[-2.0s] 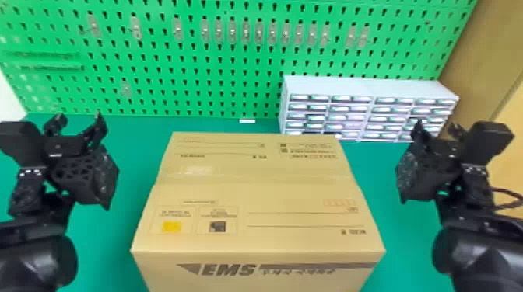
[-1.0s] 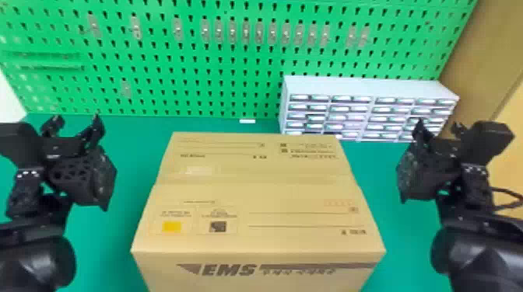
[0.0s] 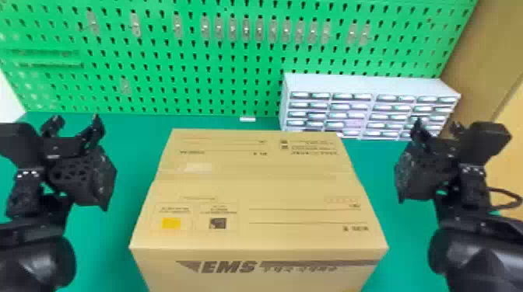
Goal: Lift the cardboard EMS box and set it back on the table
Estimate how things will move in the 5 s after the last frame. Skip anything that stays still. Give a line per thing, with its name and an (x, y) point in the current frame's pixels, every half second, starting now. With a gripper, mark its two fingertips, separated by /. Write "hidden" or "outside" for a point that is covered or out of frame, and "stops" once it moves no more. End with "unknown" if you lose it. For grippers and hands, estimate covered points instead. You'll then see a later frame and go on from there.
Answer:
cardboard EMS box: (258, 219) (259, 214) (260, 209) (261, 204) (261, 200) (261, 200) (261, 200) (261, 200) (261, 200) (253, 198) (255, 199)
left gripper: (59, 117)/(96, 116) (59, 117)/(96, 116) (59, 117)/(96, 116) (59, 117)/(96, 116) (58, 117)/(96, 117) (57, 119)/(94, 118) (64, 124)/(101, 123) (71, 130)/(107, 128) (83, 130)/(117, 130) (104, 127)/(136, 126) (113, 128)/(145, 128)
right gripper: (418, 119)/(454, 123) (416, 119)/(452, 123) (414, 118)/(449, 122) (411, 117)/(447, 122) (409, 117)/(447, 122) (408, 122)/(445, 126) (403, 128)/(438, 132) (398, 134)/(432, 139) (381, 133)/(413, 139) (369, 126)/(400, 130) (369, 126)/(400, 130)

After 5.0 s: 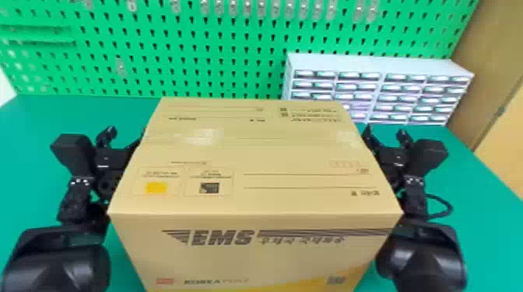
cardboard EMS box: (255, 199) (253, 199) (251, 198) (249, 198) (246, 193) (244, 183) (239, 170) stops
left gripper: (113, 128)/(145, 128) (112, 128)/(145, 128) (112, 128)/(144, 128) (111, 127)/(144, 128) (108, 122)/(141, 123) (101, 111)/(136, 113) (89, 97)/(125, 99) stops
right gripper: (369, 126)/(400, 130) (366, 125)/(397, 130) (363, 125)/(394, 129) (360, 124)/(391, 128) (357, 119)/(390, 123) (355, 108)/(389, 111) (355, 95)/(389, 98) stops

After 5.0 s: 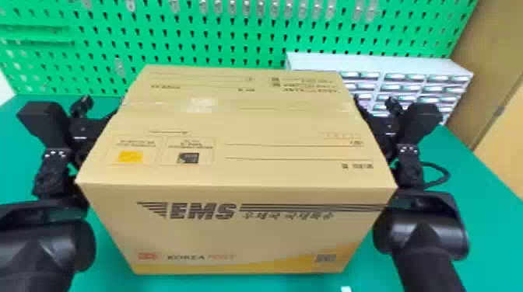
cardboard EMS box: (239, 169) (241, 183) (244, 195) (246, 201) stops
left gripper: (87, 96)/(124, 98) (94, 111)/(128, 111) (102, 122)/(135, 121) (108, 130)/(141, 130) (110, 132)/(142, 133) (89, 135)/(124, 134) (64, 136)/(100, 134) (55, 136)/(91, 133) (51, 134)/(87, 132) stops
right gripper: (355, 95)/(390, 98) (355, 108)/(389, 111) (354, 120)/(387, 123) (354, 129)/(387, 131) (354, 130)/(386, 134) (371, 133)/(403, 137) (394, 136)/(429, 141) (403, 137)/(439, 142) stops

